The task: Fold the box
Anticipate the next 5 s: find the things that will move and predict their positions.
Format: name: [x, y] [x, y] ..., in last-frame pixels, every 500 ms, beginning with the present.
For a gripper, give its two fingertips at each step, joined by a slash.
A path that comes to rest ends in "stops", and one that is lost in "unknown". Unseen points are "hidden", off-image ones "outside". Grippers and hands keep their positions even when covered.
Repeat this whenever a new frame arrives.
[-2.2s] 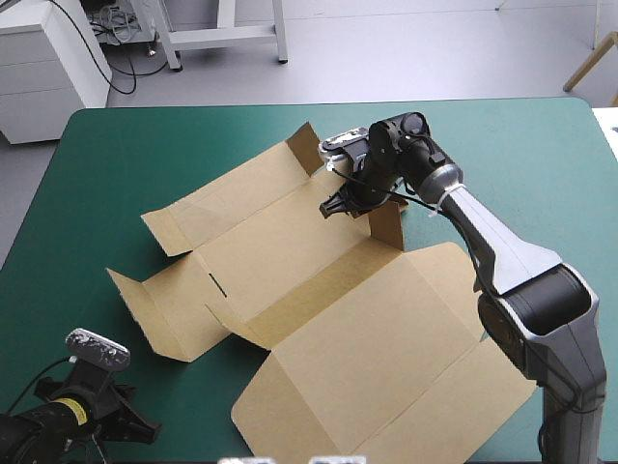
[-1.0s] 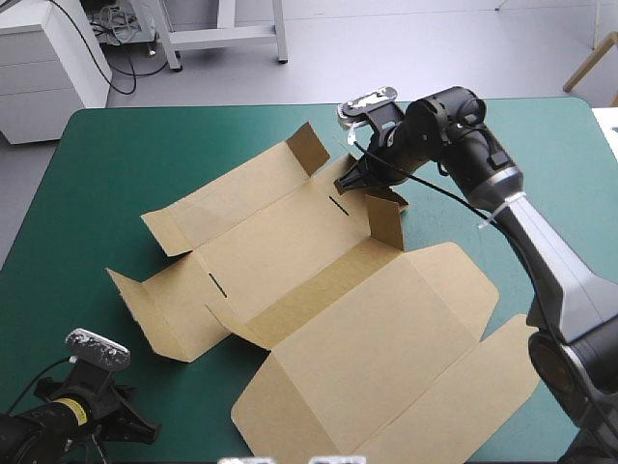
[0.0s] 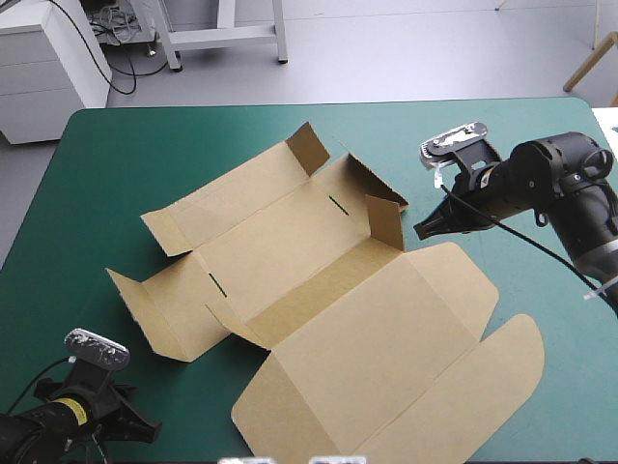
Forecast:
brown cardboard box: [333, 309] [333, 309] [333, 309] [333, 309] [334, 309] [336, 309] [330, 308] [311, 316] [297, 330] [295, 336] [295, 337]
left gripper: [129, 388]/[134, 392] [129, 388]/[134, 392] [129, 388]/[134, 392] [129, 388]/[134, 392] [129, 386]/[134, 391] [128, 378]/[133, 383] [129, 357]/[134, 362] [132, 344]/[137, 350] stops
right gripper: [446, 221]/[446, 216] [444, 239]/[429, 206] [418, 225]/[404, 193] [391, 227]/[379, 200] [383, 231]/[376, 208] [384, 225]/[382, 219] [372, 218]/[373, 213] [328, 215]/[329, 209] [296, 224]/[297, 218] [293, 236]/[295, 223] [326, 224]/[331, 204]

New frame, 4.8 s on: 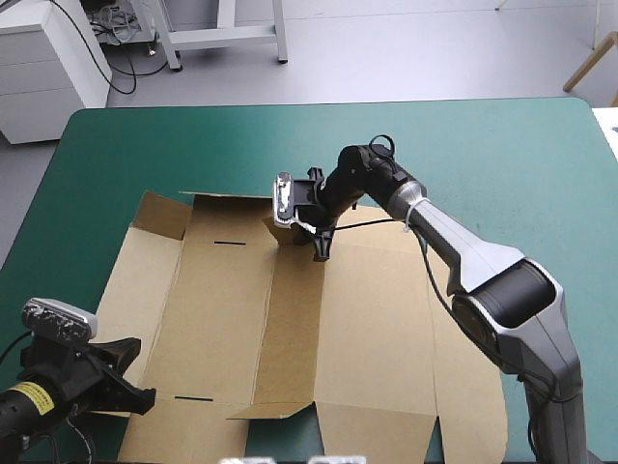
left gripper: [135, 340]/[139, 346] [135, 341]/[139, 347] [135, 343]/[139, 349] [135, 347]/[139, 353] [136, 337]/[140, 343] [138, 322]/[142, 328] [139, 308]/[143, 314] [73, 295]/[77, 300] [5, 282]/[9, 287] [11, 279]/[14, 284] [60, 284]/[27, 291]
right gripper: [295, 242]/[297, 221] [365, 202]/[375, 181] [445, 233]/[452, 213] [530, 312]/[530, 294] [544, 340]/[541, 325] [535, 353]/[532, 340] [526, 365]/[523, 355] stops

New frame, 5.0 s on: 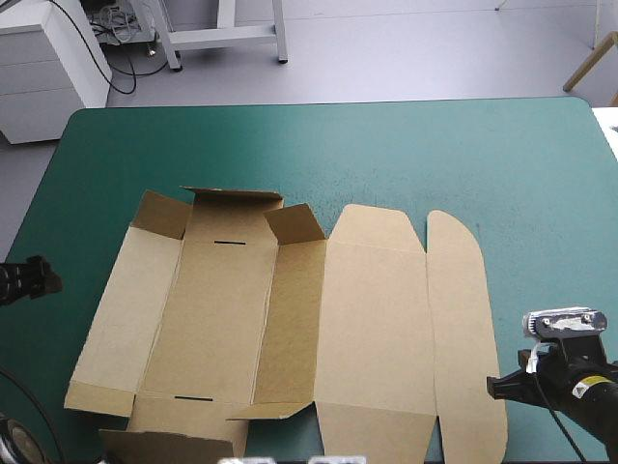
brown cardboard box: [295, 337] [295, 337] [295, 337] [296, 337] [298, 336] [304, 328] [326, 317] [356, 310] [371, 317] [380, 320] [379, 322]
left gripper: [60, 284]/[27, 291] [111, 319]/[76, 325] [132, 336]/[100, 340] [145, 341]/[115, 346] [143, 346]/[128, 350] [142, 327]/[138, 329] [184, 271]/[180, 271] [250, 211]/[246, 207] [298, 203]/[296, 199] [330, 200]/[329, 194] [329, 210]/[331, 201]

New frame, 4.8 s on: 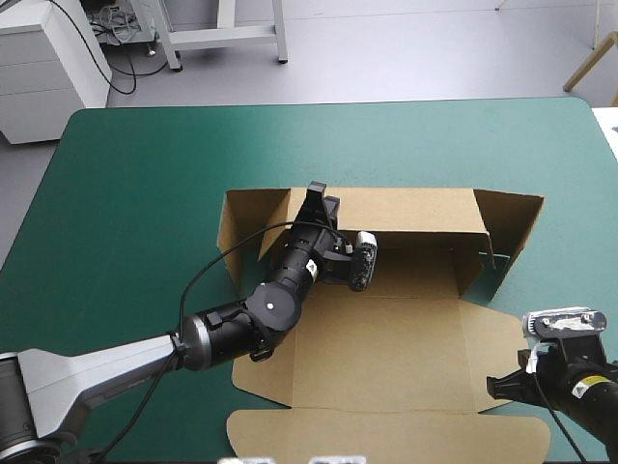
brown cardboard box: [380, 322] [378, 322] [377, 322] [377, 321] [375, 321] [371, 321] [367, 321] stops
left gripper: [331, 211]/[333, 201] [327, 210]/[328, 200] [325, 209]/[327, 199] [324, 208]/[325, 199] [322, 208]/[323, 198] [318, 207]/[320, 197] stops
right gripper: [525, 365]/[522, 356] [507, 358]/[542, 354] [508, 291]/[541, 284] [510, 222]/[539, 213] [506, 181]/[532, 169] [490, 198]/[512, 183] [475, 224]/[493, 206] [467, 274]/[481, 254] [458, 278]/[479, 262] [442, 274]/[473, 259] [430, 268]/[468, 256]

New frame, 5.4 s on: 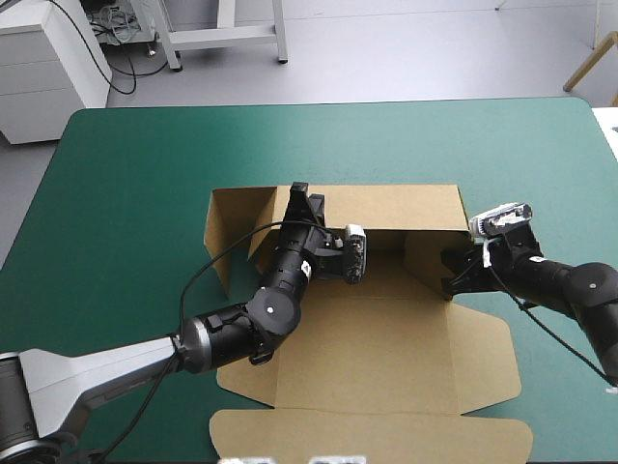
brown cardboard box: [362, 321] [362, 320] [362, 318] [362, 317] [365, 323] [367, 329] [366, 328] [372, 316] [370, 304] stops
left gripper: [317, 206]/[319, 196] [317, 205]/[319, 196] [317, 205]/[319, 195] [318, 204]/[320, 194] [314, 218]/[316, 203] [314, 233]/[318, 211] [317, 231]/[321, 203] [195, 167]/[187, 159] [71, 201]/[65, 197] [59, 237]/[56, 232] [63, 246]/[61, 241]
right gripper: [442, 256]/[466, 252] [442, 253]/[461, 250] [441, 250]/[455, 247] [440, 247]/[449, 245] [441, 250]/[449, 247] [441, 252]/[449, 249] [441, 249]/[449, 246] [440, 215]/[448, 214] [420, 191]/[436, 188] [423, 187]/[456, 180] [432, 179]/[466, 171]

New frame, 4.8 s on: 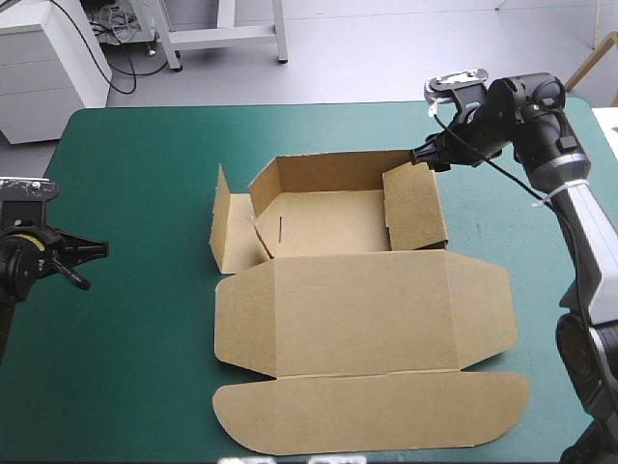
brown cardboard box: [368, 305] [368, 305] [368, 304] [376, 307] [380, 288] [369, 284] [352, 300] [333, 316] [304, 326] [275, 337] [262, 345]
left gripper: [54, 246]/[52, 241] [78, 246]/[77, 241] [92, 246]/[91, 241] [93, 247]/[93, 241] [124, 247]/[120, 225] [159, 243]/[150, 221] [186, 236]/[170, 232] [206, 233]/[184, 244] [193, 249]/[169, 257] [179, 266]/[154, 271] [161, 277]/[149, 279]
right gripper: [436, 170]/[471, 162] [425, 193]/[457, 186] [422, 209]/[442, 204] [427, 207]/[436, 205] [443, 184]/[450, 182] [440, 179]/[447, 177] [418, 197]/[424, 194] [393, 213]/[400, 210] [360, 222]/[366, 220] [326, 232]/[333, 230] [317, 238]/[323, 236]

